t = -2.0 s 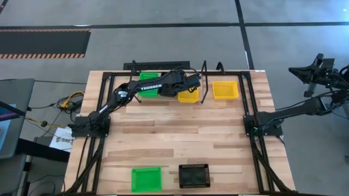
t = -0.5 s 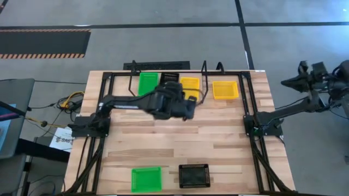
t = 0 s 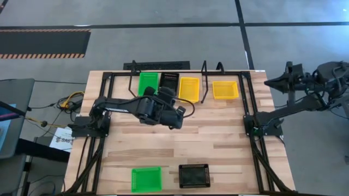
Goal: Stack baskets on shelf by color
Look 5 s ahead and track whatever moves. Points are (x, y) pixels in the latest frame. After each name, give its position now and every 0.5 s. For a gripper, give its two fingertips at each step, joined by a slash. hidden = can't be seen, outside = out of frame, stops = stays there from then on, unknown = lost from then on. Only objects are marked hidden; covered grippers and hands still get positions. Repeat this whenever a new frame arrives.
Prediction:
yellow plastic basket: (225, 90) (225, 90) (225, 90) (225, 90) (226, 90) (227, 90) (228, 89) (228, 89) (230, 93) (232, 99) (234, 104)
robot's left gripper: (171, 94)/(171, 94) (170, 89)/(170, 89) (175, 89)/(175, 89) (176, 92)/(176, 92) (176, 90)/(176, 90) stops
robot's right gripper: (263, 84)/(263, 83) (241, 101)/(242, 100) (229, 102)/(229, 102) (222, 101)/(222, 100) (219, 103)/(219, 100) (220, 97)/(221, 94) (224, 100)/(225, 97) (223, 99)/(224, 96) (222, 99)/(223, 96) (224, 98)/(224, 98) (227, 106)/(227, 106)

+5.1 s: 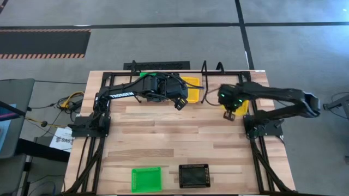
yellow plastic basket: (234, 105) (221, 125) (214, 126) (210, 129) stops
robot's left gripper: (176, 89)/(176, 89) (176, 90)/(176, 90) (175, 92)/(175, 92) (173, 94)/(173, 94) (173, 94)/(173, 94) (173, 94)/(173, 94) (181, 99)/(181, 99) (198, 112)/(198, 112) (200, 120)/(201, 124) (196, 122)/(197, 126) (194, 124)/(198, 126)
robot's right gripper: (226, 109)/(226, 109) (215, 131)/(215, 131) (203, 136)/(203, 136) (202, 140)/(202, 140) (199, 144)/(199, 140) (210, 128)/(211, 123) (235, 106)/(237, 102) (246, 98)/(247, 94) stops

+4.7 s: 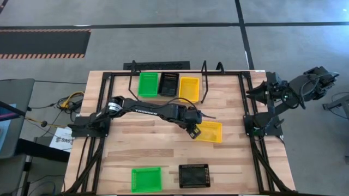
yellow plastic basket: (208, 131) (208, 131) (209, 131) (210, 132) (209, 127) (208, 122) (207, 118) (186, 95) (178, 87) (182, 88) (186, 86)
robot's left gripper: (190, 125)/(193, 128) (194, 125)/(198, 126) (193, 125)/(197, 126) (194, 125)/(198, 126) (195, 127)/(199, 128) (198, 130)/(199, 130) (197, 110)/(197, 110) (177, 76)/(177, 76) (179, 74)/(179, 74) (185, 78)/(185, 78) (189, 76)/(189, 76)
robot's right gripper: (246, 97)/(246, 93) (246, 99)/(246, 95) (246, 101)/(246, 96) (247, 102)/(246, 97) (247, 102)/(246, 97) (247, 102)/(246, 97) (247, 102)/(246, 97) (244, 101)/(244, 97) (227, 101)/(227, 101) (221, 103)/(221, 103) (221, 102)/(221, 102)

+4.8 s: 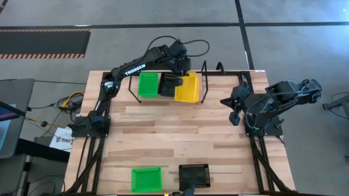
robot's left gripper: (189, 75)/(189, 75) (190, 77)/(190, 77) (187, 72)/(187, 72) (188, 74)/(188, 74) (187, 79)/(187, 79) (188, 78)/(188, 78) (187, 77)/(186, 79) (183, 77)/(183, 77) (164, 106)/(164, 106) (152, 136)/(152, 136) (134, 129)/(134, 129)
robot's right gripper: (221, 102)/(221, 102) (220, 102)/(220, 102) (220, 102)/(220, 102) (220, 102)/(220, 102) (218, 103)/(218, 103) (218, 103)/(218, 103) (219, 103)/(219, 103) (219, 103)/(219, 103) (211, 116)/(211, 116) (187, 130)/(187, 130) (177, 122)/(177, 122)

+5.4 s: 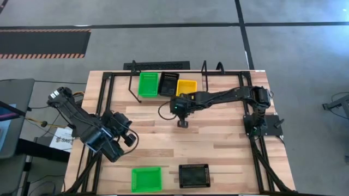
robot's left gripper: (131, 122)/(131, 122) (132, 122)/(132, 122) (132, 121)/(132, 121) (132, 121)/(132, 121) (145, 120)/(145, 120) (175, 145)/(175, 145) (188, 155)/(188, 155) (185, 153)/(185, 158) (184, 159)/(184, 164) stops
robot's right gripper: (177, 114)/(177, 114) (179, 104)/(179, 104) (181, 104)/(181, 104) (174, 105)/(174, 105) (204, 94)/(204, 94) (218, 101)/(218, 101) (219, 103)/(219, 103) (220, 104)/(220, 104) (223, 104)/(223, 104) (226, 102)/(226, 102) (226, 103)/(226, 103)

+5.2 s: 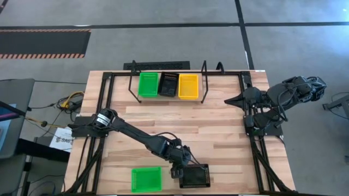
black plastic basket: (194, 176) (190, 162) (186, 149) (182, 136) (184, 131) stops
robot's left gripper: (183, 160)/(183, 166) (183, 163)/(183, 168) (182, 155)/(182, 156) (169, 132)/(169, 132) (176, 128)/(176, 128) (180, 119)/(184, 123) (169, 105)/(173, 111) (150, 99)/(155, 104) (126, 93)/(132, 97) (125, 96)/(130, 100) (125, 96)/(130, 100)
robot's right gripper: (226, 103)/(226, 103) (229, 100)/(229, 99) (232, 98)/(232, 97) (232, 98)/(232, 98) (232, 99)/(232, 98) (233, 100)/(233, 99) (228, 107)/(229, 107) (213, 120)/(213, 119) (195, 122)/(196, 121) (191, 126)/(192, 125) (190, 124)/(191, 122)

